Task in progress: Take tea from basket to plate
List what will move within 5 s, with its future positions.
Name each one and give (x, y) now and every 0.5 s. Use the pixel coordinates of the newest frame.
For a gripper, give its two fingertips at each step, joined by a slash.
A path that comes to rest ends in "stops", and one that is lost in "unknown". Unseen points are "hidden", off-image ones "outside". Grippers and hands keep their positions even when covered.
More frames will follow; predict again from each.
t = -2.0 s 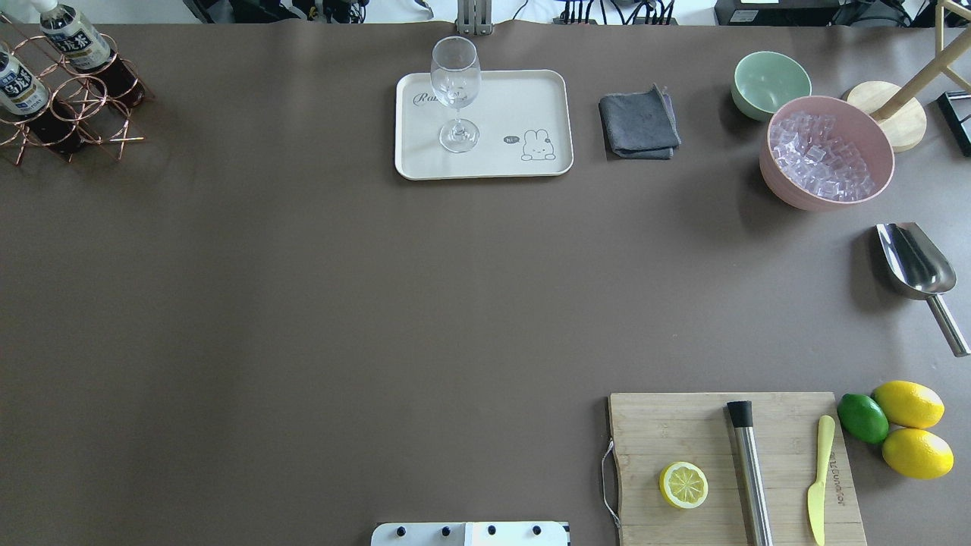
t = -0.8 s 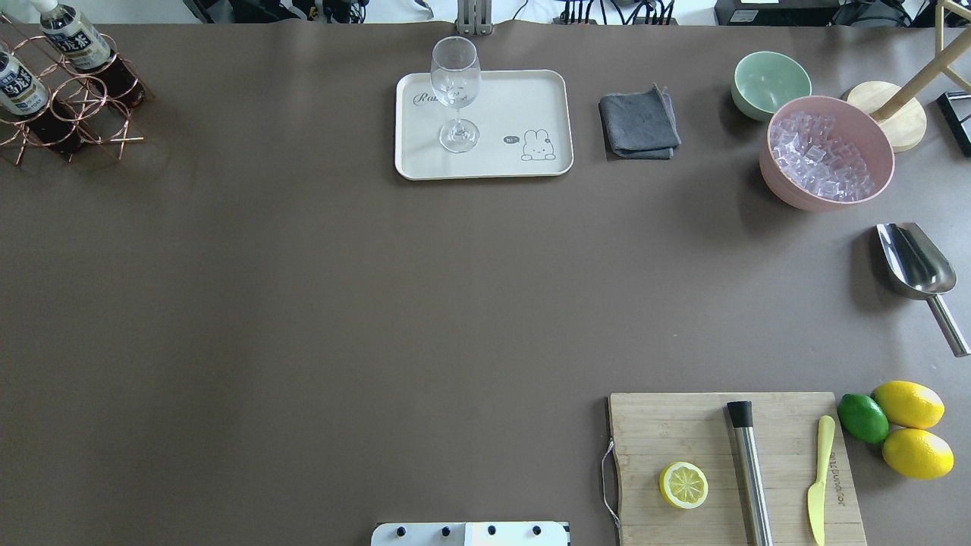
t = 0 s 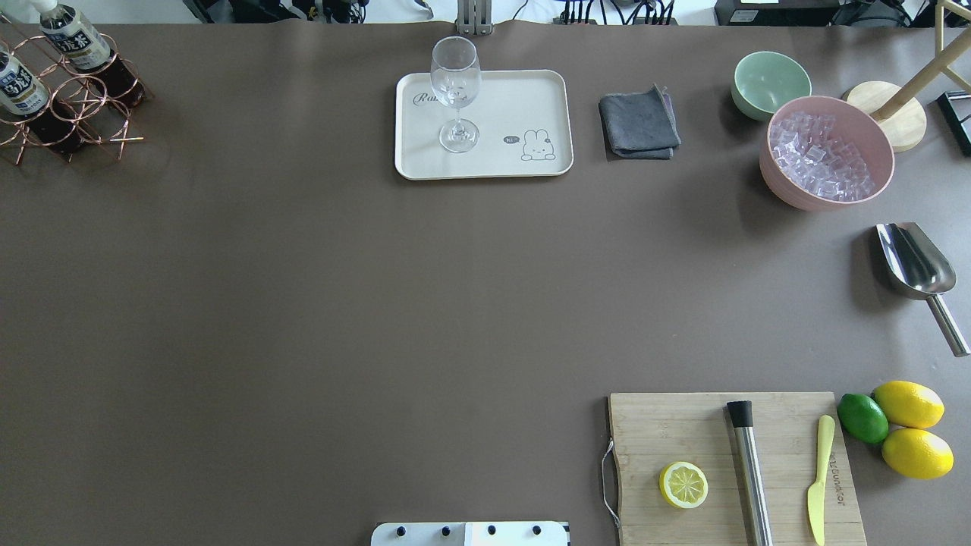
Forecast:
copper wire basket: (42, 91) (42, 91) (42, 91) (42, 91) (42, 91) (42, 91) (40, 91) (32, 89) (31, 86) (40, 83) (121, 95)
tea bottle with white cap: (88, 50) (88, 50) (88, 50) (88, 50) (88, 50) (88, 50) (83, 49) (66, 45) (64, 41) (84, 37) (174, 47)
tea bottle with white cap: (26, 97) (26, 97) (26, 97) (26, 97) (26, 97) (26, 97) (23, 98) (13, 100) (10, 99) (15, 92) (105, 103)

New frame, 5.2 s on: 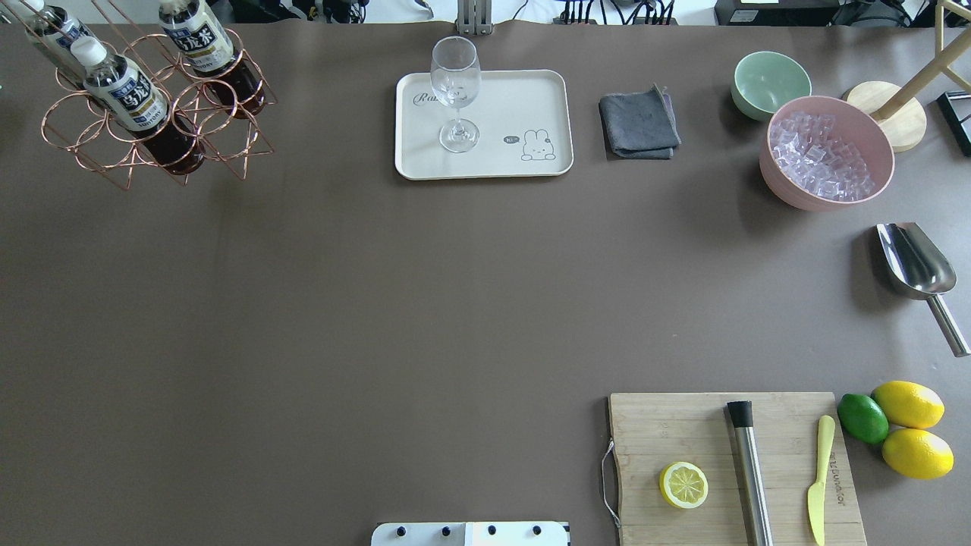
copper wire basket: (153, 100) (204, 149) (273, 189) (353, 224) (434, 258) (454, 279) (444, 293) (433, 307) (456, 306) (441, 304) (441, 303)
tea bottle with white cap: (209, 52) (263, 99) (335, 138) (416, 174) (497, 209) (518, 232) (506, 248) (495, 265) (515, 264) (504, 265) (505, 265)
tea bottle with white cap: (141, 108) (193, 164) (265, 207) (348, 243) (431, 279) (453, 300) (442, 312) (431, 325) (454, 328) (442, 325) (440, 327)
tea bottle with white cap: (77, 55) (124, 109) (194, 151) (276, 185) (357, 219) (380, 238) (372, 249) (365, 260) (385, 269) (374, 264) (375, 266)
robot's left gripper: outside (101, 8)/(101, 26) (123, 79)/(126, 97) (240, 155)/(245, 173) (392, 167)/(396, 187) (450, 188)/(453, 209) (458, 233)/(461, 253) (437, 238)/(439, 258) (431, 230)/(434, 250) (430, 230)/(433, 250) (424, 225)/(427, 244)
robot's right gripper: outside outside outside outside outside outside outside outside outside outside (925, 179)/outside

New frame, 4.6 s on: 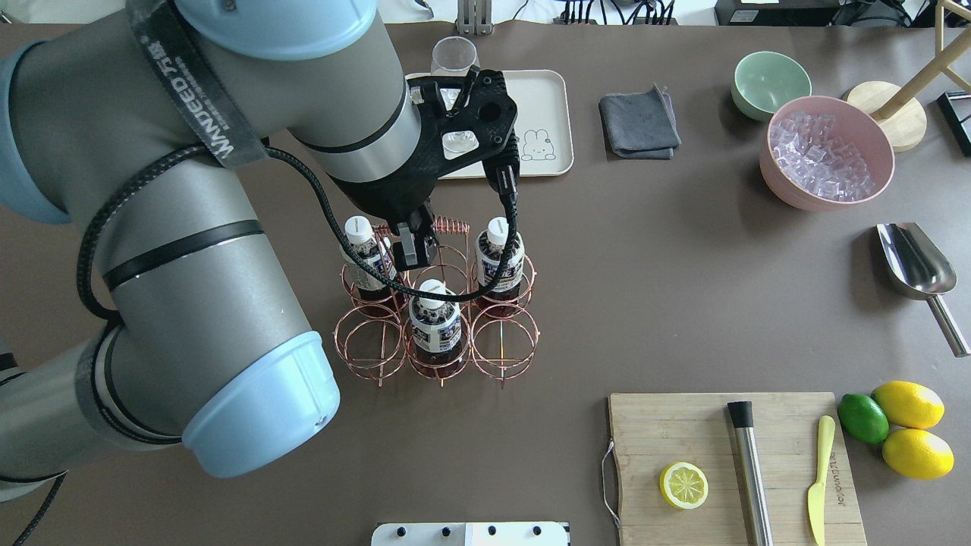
tea bottle with white cap: (499, 265) (506, 265) (499, 258) (491, 250) (490, 249) (497, 255) (498, 257) (498, 258) (498, 258) (501, 245) (519, 186)
robot's left gripper: (429, 231)/(432, 250) (422, 223)/(425, 243) (416, 216)/(418, 235) stops
robot's right gripper: outside (878, 166)/(934, 179) (677, 153)/(736, 180) (565, 165)/(620, 205) (512, 187)/(565, 234) (492, 192)/(545, 238) (478, 198)/(527, 240) (471, 209)/(514, 244) (476, 223)/(500, 242) (483, 209)/(502, 226) (505, 148)/(526, 170)

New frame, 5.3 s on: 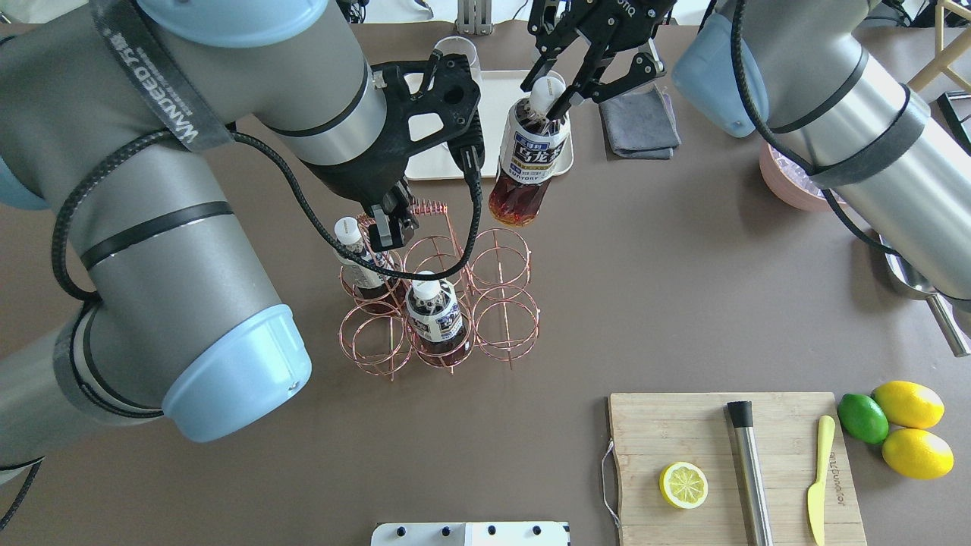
copper wire basket: (439, 296) (439, 274) (419, 242) (331, 183) (201, 112) (127, 60) (117, 50) (112, 43) (123, 48) (134, 52) (144, 58)
tea bottle with white cap: (529, 152) (535, 99) (559, 78) (552, 72) (535, 82) (525, 92) stops
tea bottle with white cap: (437, 317) (436, 295) (416, 263) (324, 198) (192, 116) (116, 60) (101, 50) (92, 44) (103, 49) (114, 54) (125, 60)
tea bottle with white cap: (364, 262) (369, 242) (346, 209) (250, 153) (109, 88) (40, 40) (29, 26) (26, 16) (46, 17) (66, 19) (81, 23)
robot's left gripper: (410, 216)/(413, 235) (402, 196)/(405, 215) (374, 152)/(377, 172) (245, 55)/(249, 76) outside outside outside outside outside outside outside
robot's right gripper: (526, 96)/(548, 120) (526, 40)/(546, 60) (554, 34)/(573, 49) (542, 32)/(561, 45) (528, 45)/(548, 56) (515, 58)/(535, 69) (508, 61)/(541, 79) (511, 44)/(563, 73) (583, 98)/(643, 121) (739, 167)/(801, 176) (938, 228)/outside

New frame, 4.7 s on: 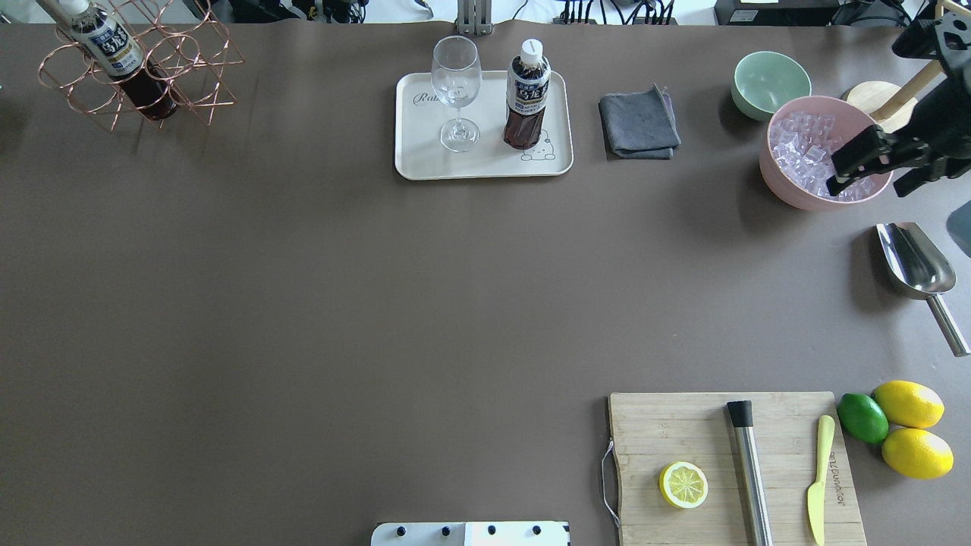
copper wire basket: (140, 55) (149, 61) (158, 67) (167, 73) stops
tea bottle with white cap: (120, 56) (129, 65) (139, 73) (149, 82) stops
tea bottle with white cap: (76, 20) (87, 27) (98, 34) (109, 41) stops
robot's right gripper: (828, 192)/(890, 192) outside outside outside stops

